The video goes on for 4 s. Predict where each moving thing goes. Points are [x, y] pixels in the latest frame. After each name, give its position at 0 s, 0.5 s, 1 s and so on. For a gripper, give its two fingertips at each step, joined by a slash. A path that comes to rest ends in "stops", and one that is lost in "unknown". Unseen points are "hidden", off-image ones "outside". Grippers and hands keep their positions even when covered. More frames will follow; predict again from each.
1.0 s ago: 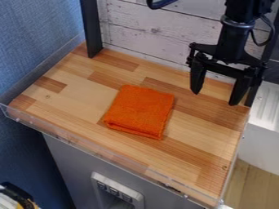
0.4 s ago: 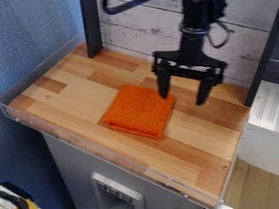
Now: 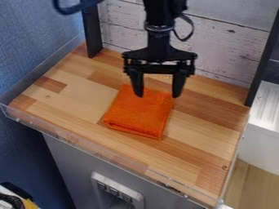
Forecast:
folded orange cloth: [139, 112] [139, 112] [139, 112] [139, 112] [139, 112] [139, 112] [142, 115] [145, 119] [149, 123]
black robot gripper: [139, 97]/[176, 97] [119, 99]/[154, 96] [114, 99]/[147, 96] [117, 101]/[145, 99] [125, 108]/[139, 107] [130, 117]/[137, 116] [136, 123]/[142, 122] [143, 128]/[149, 128] [148, 134]/[154, 134]

